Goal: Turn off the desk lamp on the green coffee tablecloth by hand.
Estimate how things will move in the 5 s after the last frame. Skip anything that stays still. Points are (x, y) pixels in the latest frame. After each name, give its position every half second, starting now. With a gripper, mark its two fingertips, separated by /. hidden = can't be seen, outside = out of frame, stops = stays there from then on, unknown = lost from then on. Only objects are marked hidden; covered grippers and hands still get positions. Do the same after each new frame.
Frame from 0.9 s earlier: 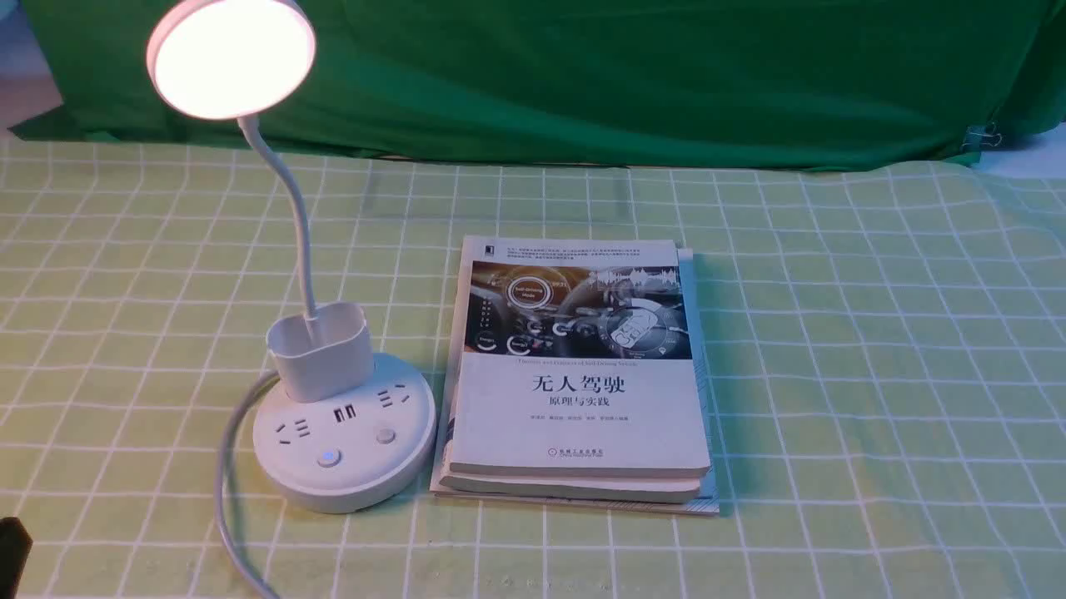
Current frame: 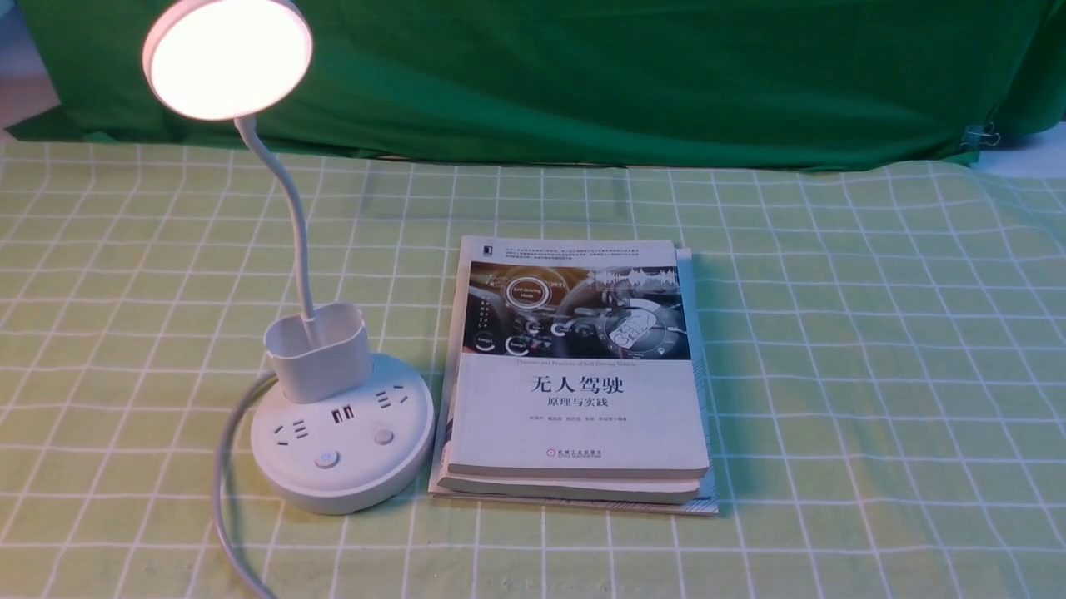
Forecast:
black robot gripper: outside (268, 376)/(275, 384) (338, 412)/(347, 416) (384, 432)/(394, 433) (384, 428)/(394, 428) (383, 427)/(393, 427) (381, 430)/(391, 431) (373, 414)/(383, 415) (312, 389)/(321, 394) (233, 432)/(243, 442) (107, 468)/(121, 483)

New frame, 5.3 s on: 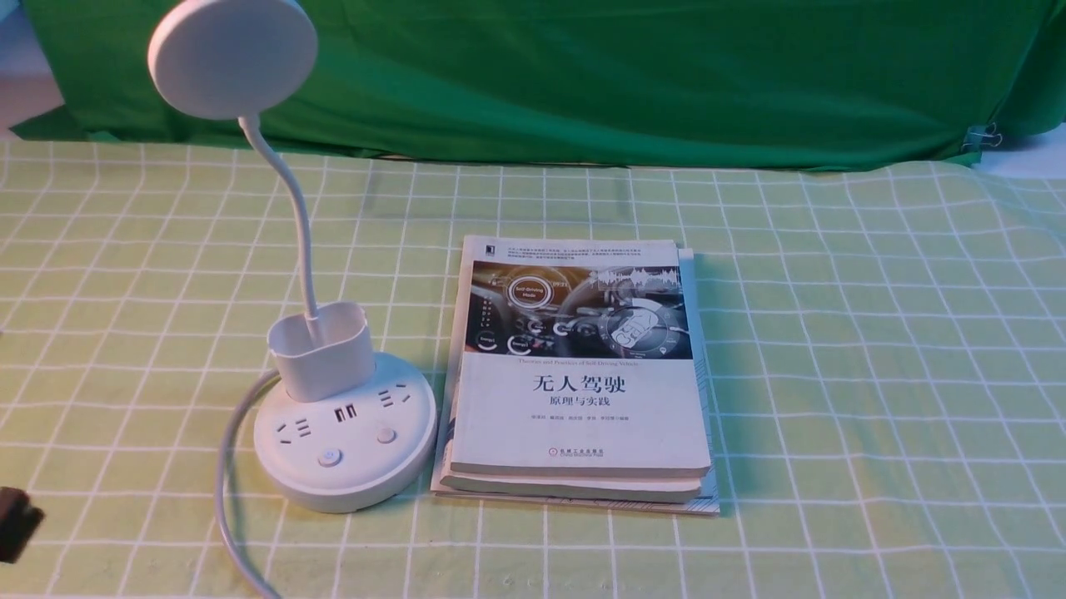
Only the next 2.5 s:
black robot gripper: (23, 492)/(40, 511) (4, 530)/(15, 541) (5, 516)/(17, 529) stops

